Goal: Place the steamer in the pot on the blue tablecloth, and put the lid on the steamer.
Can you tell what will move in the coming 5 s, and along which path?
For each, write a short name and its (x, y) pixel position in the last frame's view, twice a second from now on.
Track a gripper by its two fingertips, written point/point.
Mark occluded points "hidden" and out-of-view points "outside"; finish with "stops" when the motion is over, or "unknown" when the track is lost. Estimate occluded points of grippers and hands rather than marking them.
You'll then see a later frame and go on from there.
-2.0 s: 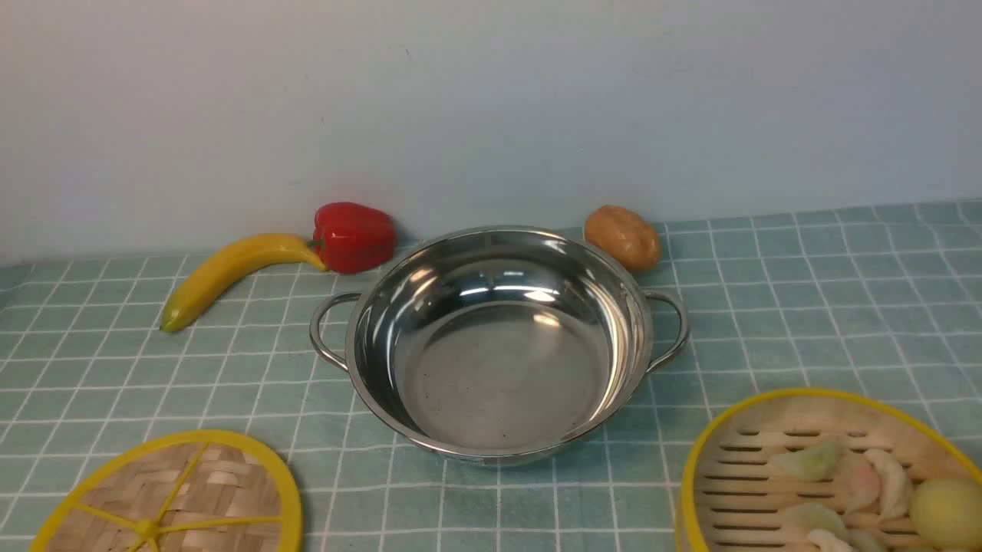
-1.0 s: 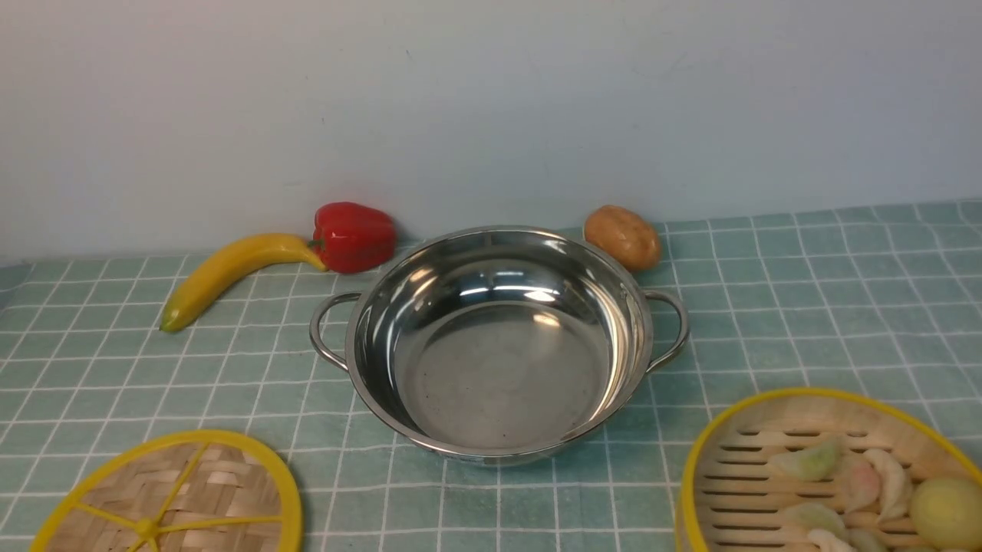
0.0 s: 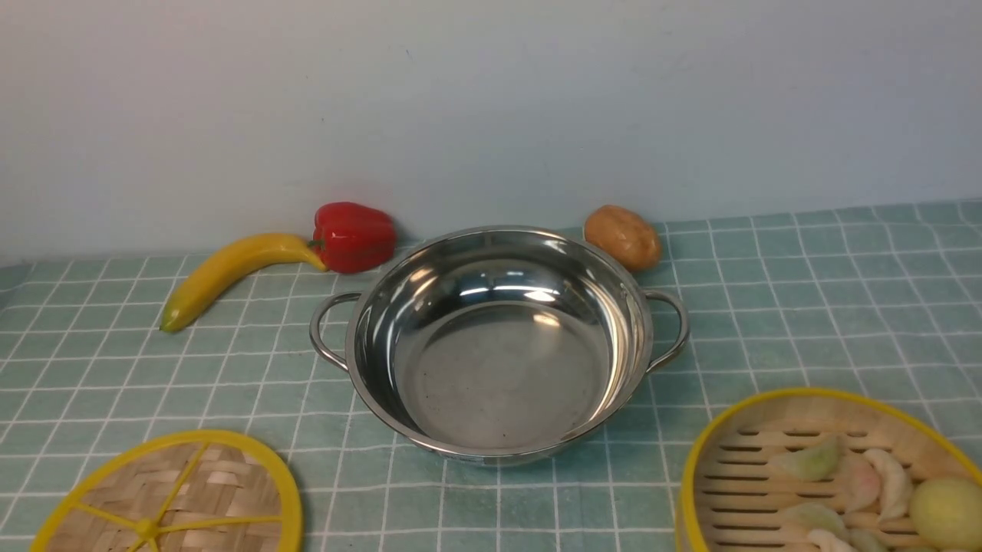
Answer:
yellow-rimmed bamboo steamer with dumplings: (839, 508) (839, 508) (839, 508) (839, 508) (839, 508) (839, 508) (848, 503) (889, 481) (807, 380) (644, 227) (500, 258)
robot's right gripper: outside outside outside (876, 392)/(906, 382) (716, 538)/(746, 522) outside/(737, 541) outside outside (800, 476)/(809, 470) (581, 310)/(587, 303) (467, 350)/(469, 342)

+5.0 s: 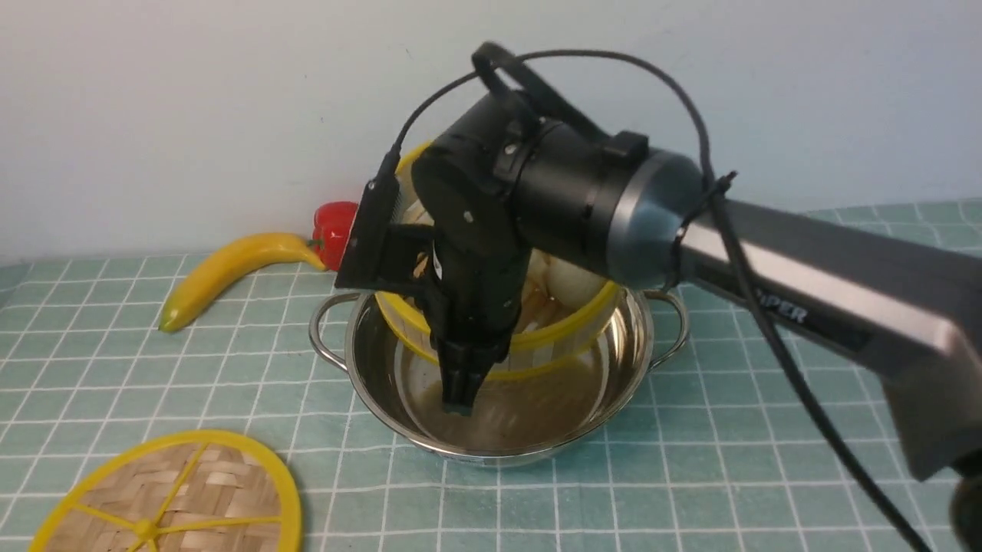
yellow-rimmed bamboo steamer with dumplings: (500, 258) (504, 323) (504, 338) (497, 341) stops
robot's right gripper: (467, 350)/(469, 342) (466, 411)/(468, 403) (453, 424)/(456, 416) (449, 425)/(462, 396) (434, 402)/(458, 366) (453, 209)/(453, 208) (467, 116)/(469, 114) (880, 59)/(887, 55) outside outside outside

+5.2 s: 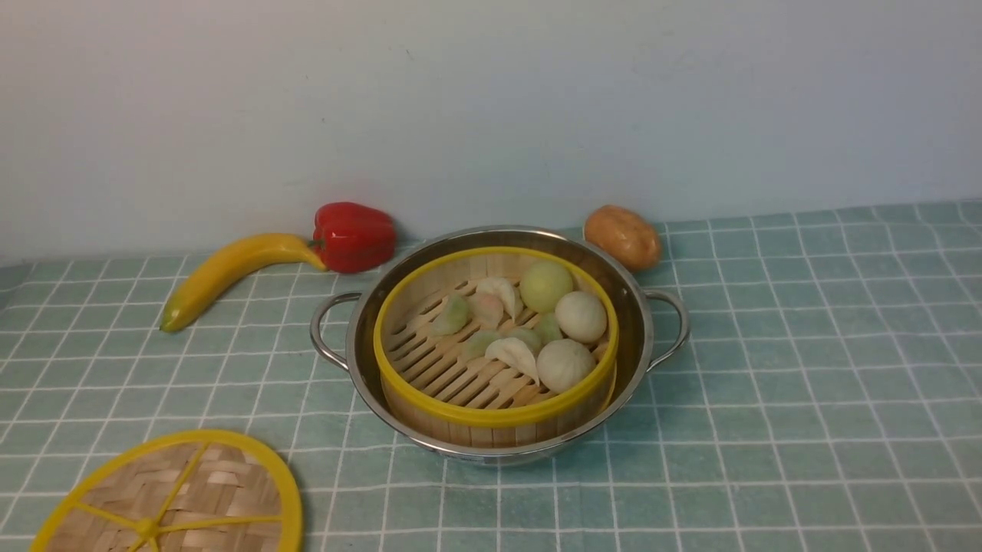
robot's left gripper: outside outside outside outside (19, 541)/(62, 534) outside/(10, 471) outside (100, 503)/(141, 499) outside/(116, 550) (117, 535)/(155, 529) (127, 526)/(164, 521)

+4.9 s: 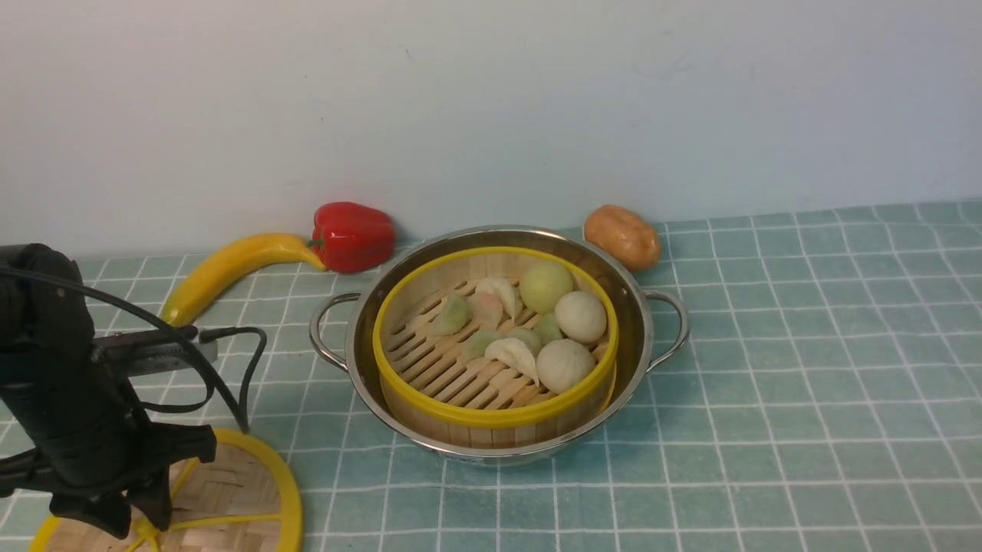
yellow-rimmed woven bamboo lid: (160, 537) (149, 497) (152, 374) (357, 243) (484, 298) (486, 288) (487, 280) (490, 300) (493, 314) (493, 318) (494, 322)
robot's left gripper: (126, 524)/(163, 518) (134, 529)/(154, 526) (91, 324)/(112, 324) (346, 210)/(362, 217) (470, 262)/(482, 271) (477, 252)/(489, 262) (473, 242)/(485, 252) (482, 266)/(494, 276) (492, 271)/(503, 281) stops

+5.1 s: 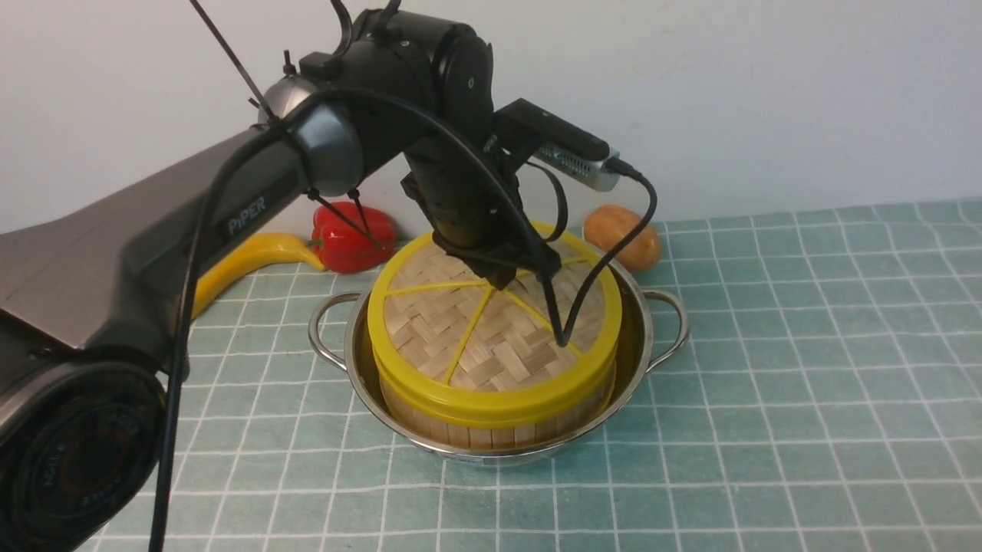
robot's left gripper: (494, 272)/(506, 281) (492, 273)/(506, 279) (474, 271)/(519, 291) (421, 175)/(469, 198) outside outside outside outside outside outside outside

